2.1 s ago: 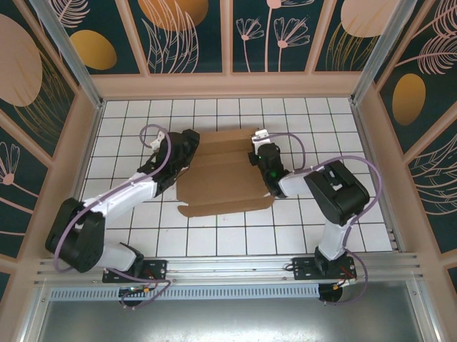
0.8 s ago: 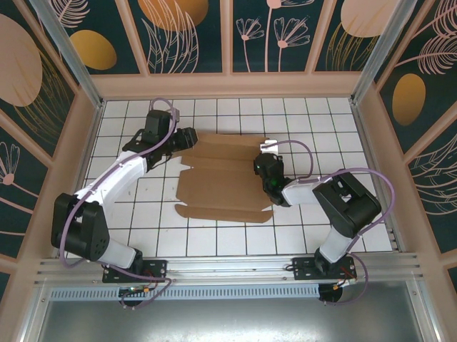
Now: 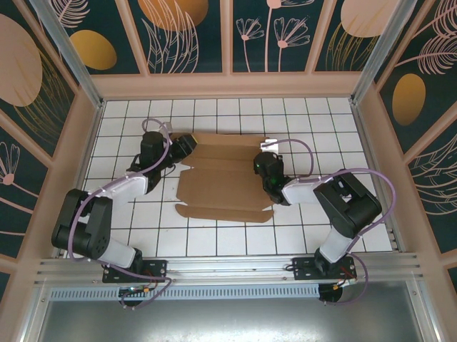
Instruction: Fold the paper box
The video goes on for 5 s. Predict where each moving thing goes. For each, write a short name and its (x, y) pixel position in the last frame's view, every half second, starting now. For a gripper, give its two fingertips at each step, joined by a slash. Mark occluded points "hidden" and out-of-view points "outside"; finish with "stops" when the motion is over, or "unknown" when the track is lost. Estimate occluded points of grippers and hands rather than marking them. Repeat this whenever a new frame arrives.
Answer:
robot's left gripper: (191, 143)/(196, 139) (197, 141)/(198, 139) (178, 145)/(181, 143) (182, 163)/(183, 162) (176, 162)/(177, 161) (178, 160)/(181, 158) (191, 160)/(194, 157) (186, 157)/(188, 154) (140, 151)/(141, 151) (149, 147)/(150, 146) (164, 148)/(166, 147)

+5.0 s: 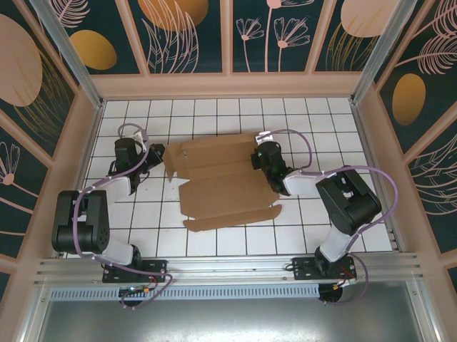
robot's left gripper: (164, 148)/(166, 148) (175, 153)/(176, 152) (178, 155)/(182, 152) (177, 159)/(182, 157) (180, 157)/(187, 156) (179, 153)/(190, 153) (183, 147)/(197, 151) (185, 145)/(194, 148) (181, 147)/(187, 147) (180, 147)/(182, 147) (172, 154)/(186, 152)

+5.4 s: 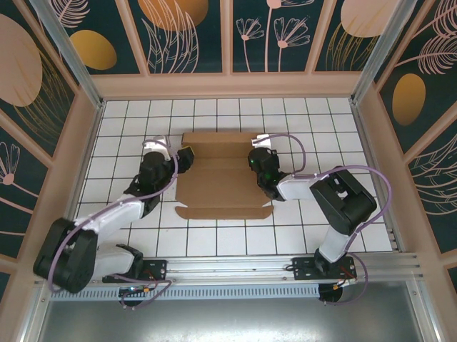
brown cardboard box: (224, 176) (224, 176) (223, 176) (223, 176) (223, 175) (223, 175) (222, 175) (221, 176) (222, 175) (230, 157) (241, 140)
robot's left gripper: (171, 150)/(188, 147) (164, 130)/(180, 125) (178, 143)/(187, 138) (179, 140)/(187, 136) (179, 140)/(187, 135) (179, 139)/(187, 135) (180, 139)/(188, 134) (168, 134)/(182, 126) (150, 132)/(166, 126) (148, 121)/(164, 117) (149, 123)/(164, 118)
robot's right gripper: (263, 148)/(264, 148) (263, 148)/(264, 148) (263, 149)/(264, 149) (250, 152)/(270, 148) (254, 141)/(277, 138) (260, 125)/(280, 127) (260, 129)/(278, 131) (230, 134)/(247, 121) (219, 142)/(226, 129) (238, 113)/(244, 108) (257, 130)/(265, 129)

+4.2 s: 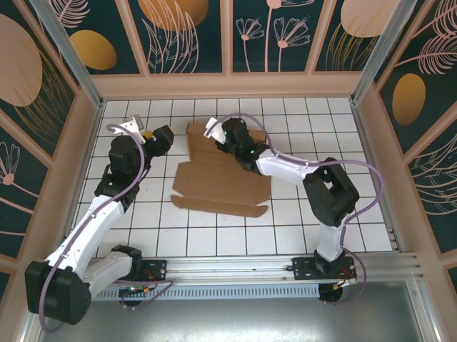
brown cardboard box: (223, 170) (234, 149) (244, 142) (234, 144) (224, 144) (224, 144) (217, 135) (214, 137) (216, 145) (218, 146) (221, 145)
robot's left gripper: (151, 132)/(167, 126) (148, 121)/(164, 117) (150, 124)/(165, 120) (151, 126)/(166, 121) (152, 131)/(167, 125) (152, 135)/(168, 131) (153, 133)/(168, 130) (154, 133)/(168, 130) stops
robot's right gripper: (222, 134)/(229, 123) (245, 114)/(251, 110) (259, 140)/(269, 140) (246, 159)/(258, 169) (247, 164)/(260, 175) (245, 130)/(262, 122) (241, 128)/(248, 123) (248, 141)/(249, 141) (252, 163)/(261, 159) (254, 160)/(259, 159) (259, 160)/(262, 159)

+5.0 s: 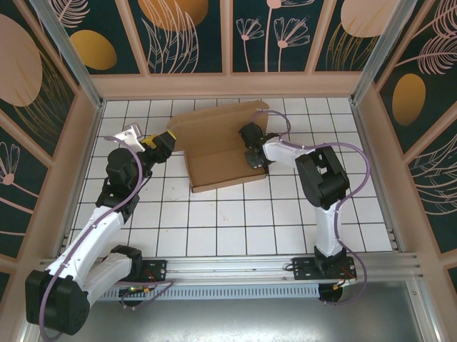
brown cardboard box: (221, 145) (223, 146) (223, 146) (223, 146) (219, 143) (211, 146) (215, 146) (216, 157) (215, 165) (213, 166) (212, 168)
robot's left gripper: (157, 135)/(170, 131) (150, 132)/(168, 129) (153, 142)/(173, 142) (158, 139)/(176, 141) (172, 132)/(175, 133) (173, 133)/(175, 134) (177, 140)/(179, 139) (182, 147)/(182, 147) (179, 155)/(179, 155) (178, 155)/(178, 155) (177, 161)/(177, 161)
robot's right gripper: (259, 161)/(263, 160) (264, 131)/(273, 128) (277, 127)/(288, 120) (268, 122)/(276, 113) (262, 119)/(263, 118) (252, 130)/(253, 130) (250, 126)/(250, 126) (256, 141)/(256, 141) (254, 154)/(255, 154) (250, 150)/(250, 150) (250, 159)/(250, 159)

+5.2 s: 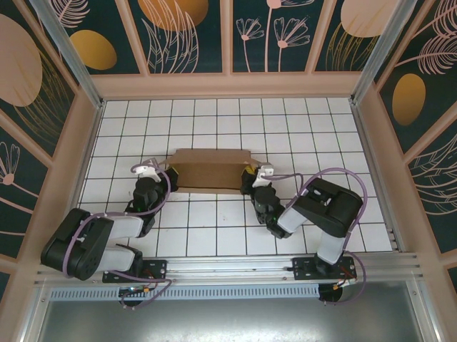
brown cardboard box: (211, 171) (213, 171) (216, 167) (219, 166) (222, 165) (225, 163) (225, 163) (225, 164) (223, 165) (215, 165) (214, 165)
robot's left gripper: (174, 168)/(174, 168) (173, 170)/(173, 170) (179, 168)/(179, 168) (183, 165)/(193, 164) (159, 177)/(167, 172) (156, 128)/(171, 123) (178, 148)/(190, 142) (186, 161)/(192, 157) (188, 164)/(193, 160) (175, 163)/(188, 157) (168, 157)/(183, 152)
robot's right gripper: (248, 166)/(251, 166) (251, 173)/(262, 170) (257, 180)/(265, 174) (247, 137)/(247, 136) (252, 129)/(253, 129) (265, 118)/(268, 118) (263, 137)/(275, 141) (254, 156)/(261, 158) (254, 160)/(262, 162) (256, 154)/(268, 156) (246, 157)/(260, 158)

